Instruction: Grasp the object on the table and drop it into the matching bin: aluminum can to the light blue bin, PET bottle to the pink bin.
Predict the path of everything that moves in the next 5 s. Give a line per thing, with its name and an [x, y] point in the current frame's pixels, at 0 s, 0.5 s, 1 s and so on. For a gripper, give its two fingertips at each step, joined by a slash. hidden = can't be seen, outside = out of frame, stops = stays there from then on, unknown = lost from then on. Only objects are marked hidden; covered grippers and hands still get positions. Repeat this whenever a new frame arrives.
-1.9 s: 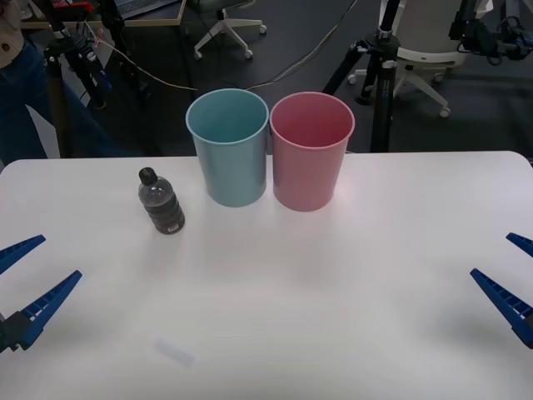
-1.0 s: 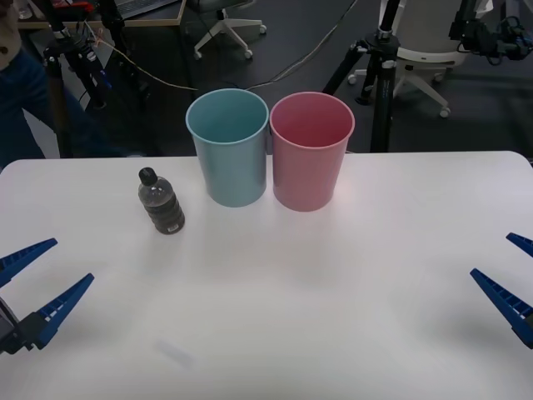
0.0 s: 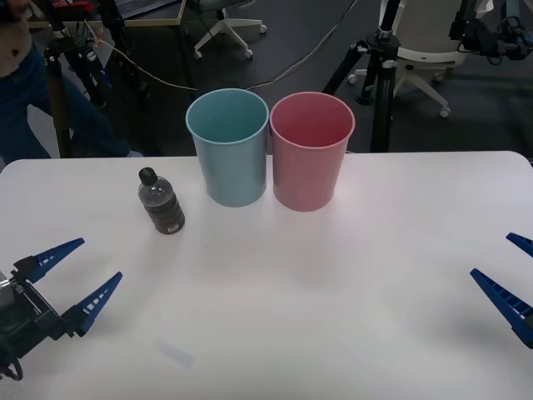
left gripper: [82, 240]/[121, 273] [98, 232]/[135, 266] [109, 221]/[145, 252] [117, 210]/[153, 238] [128, 200]/[164, 229] [138, 195]/[173, 222] [145, 189]/[180, 213] [152, 180]/[186, 202] [156, 177]/[188, 198] [162, 181]/[183, 196] [157, 188]/[174, 200]

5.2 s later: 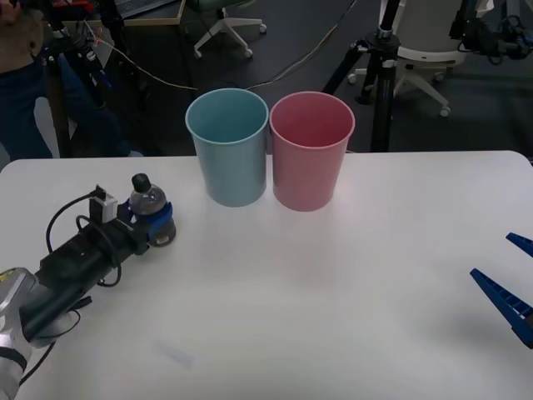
clear PET bottle with black cap: [153, 212] [149, 217] [145, 223] [155, 203] [183, 164] [214, 122] [265, 68] [304, 39] [312, 42] [317, 48] [319, 60]
left gripper: [153, 191]/[171, 203] [150, 195]/[169, 208] [146, 199]/[167, 213] [159, 179]/[180, 193] [190, 140]/[211, 156] [224, 98]/[244, 116] [277, 48]/[294, 63] [317, 19]/[332, 31] [324, 23]/[339, 36] [329, 31]/[343, 43] [324, 31]/[350, 47]

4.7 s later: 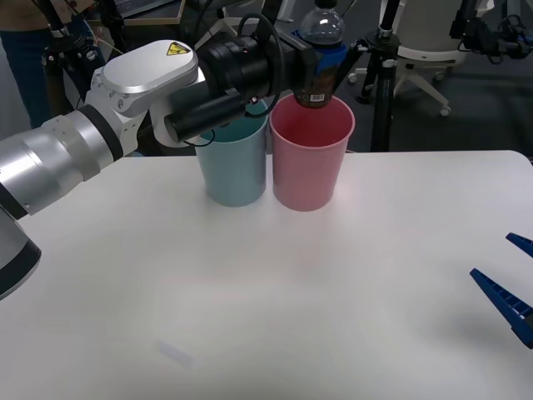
clear PET bottle with black cap: [320, 51] [317, 74] [301, 156] stops
left gripper: [331, 34]/[346, 47] [318, 29]/[354, 48] [319, 25]/[368, 51] [321, 21]/[370, 48] [300, 20]/[349, 50] [267, 29]/[311, 63] [225, 42]/[259, 83] [171, 74]/[208, 117] [122, 109]/[162, 153] [94, 148]/[133, 193] [83, 193]/[123, 238]

